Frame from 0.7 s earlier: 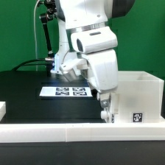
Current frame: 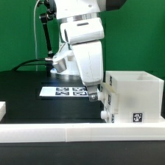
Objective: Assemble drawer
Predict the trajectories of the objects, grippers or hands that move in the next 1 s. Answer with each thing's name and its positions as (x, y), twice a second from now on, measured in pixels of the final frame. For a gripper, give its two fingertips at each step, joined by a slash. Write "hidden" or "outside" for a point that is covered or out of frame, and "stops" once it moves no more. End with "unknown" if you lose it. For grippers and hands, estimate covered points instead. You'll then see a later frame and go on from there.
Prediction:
robot gripper: (94, 102)/(88, 91) (109, 103)/(100, 90) (110, 104)/(101, 91)

